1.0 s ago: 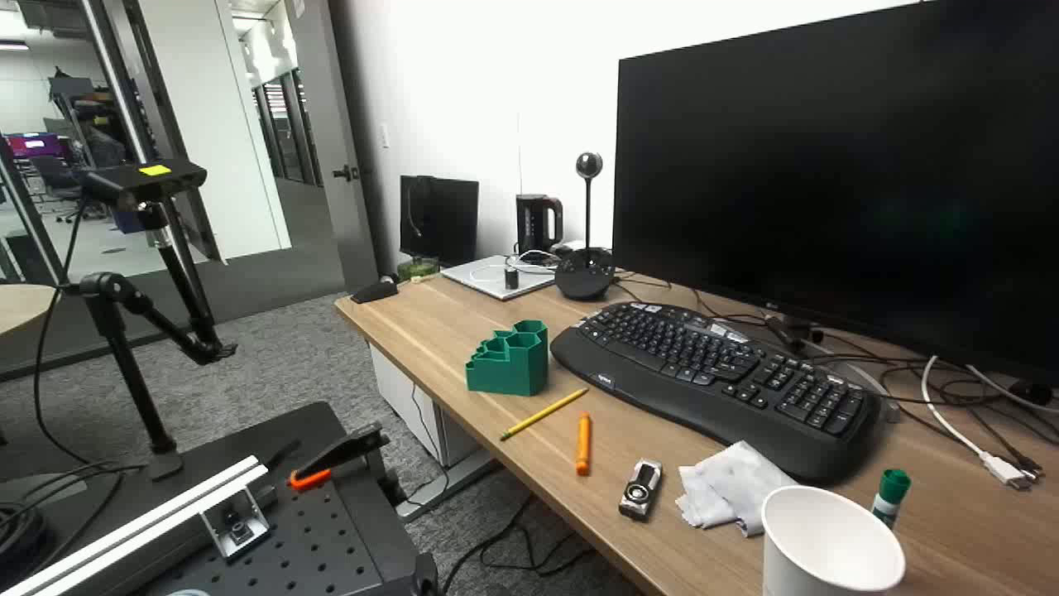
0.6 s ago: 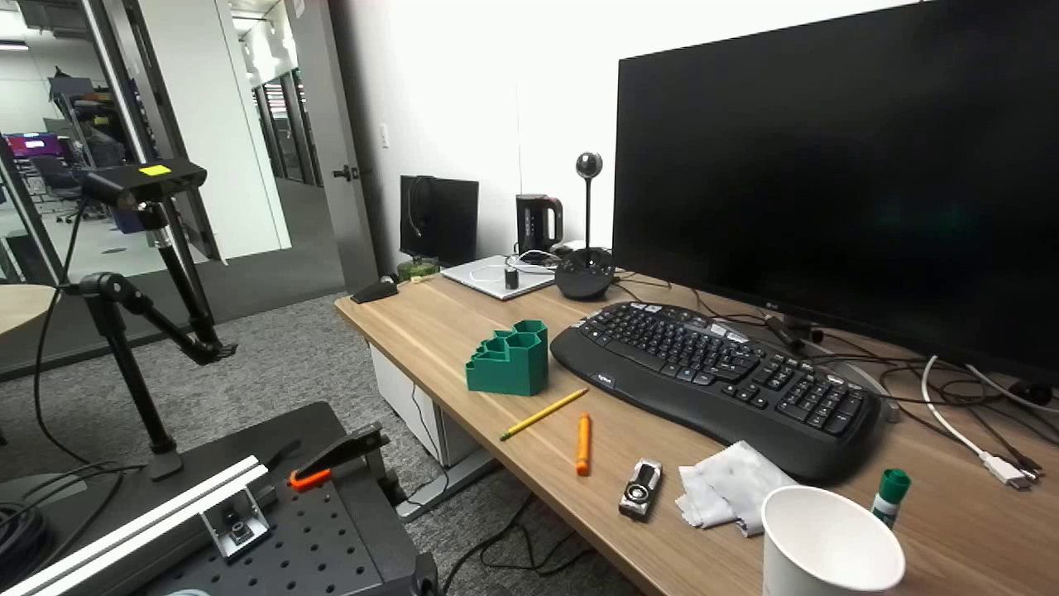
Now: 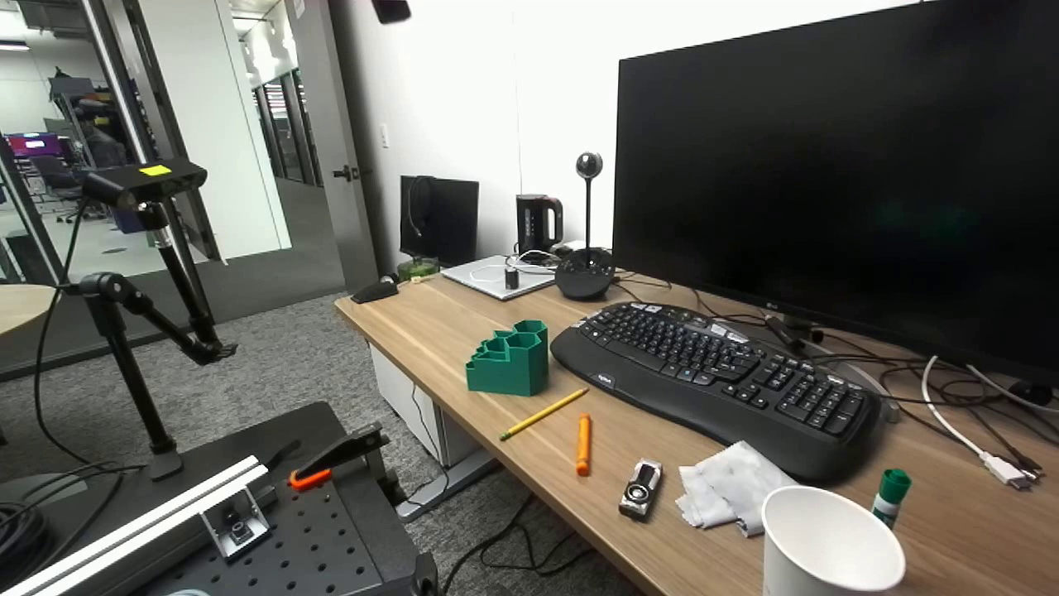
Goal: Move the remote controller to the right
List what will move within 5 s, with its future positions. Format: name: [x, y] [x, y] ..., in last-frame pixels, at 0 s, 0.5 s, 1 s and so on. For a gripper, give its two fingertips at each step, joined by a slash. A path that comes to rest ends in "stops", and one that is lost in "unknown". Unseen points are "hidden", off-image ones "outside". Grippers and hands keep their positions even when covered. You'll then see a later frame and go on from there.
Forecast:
small silver and black remote controller: [640, 490] [640, 490] [640, 490] [640, 490] [640, 490] [641, 486] [638, 473] [618, 424] [655, 353] [834, 333] hidden
gripper: outside/[403, 22] [636, 219]/[555, 216] [684, 397]/[624, 359] [695, 467]/[646, 422] [660, 477]/[617, 436] [650, 492]/[630, 473] [644, 493]/[625, 479] [621, 428]/[598, 420] [636, 348]/[612, 344] [885, 348]/[835, 334] outside

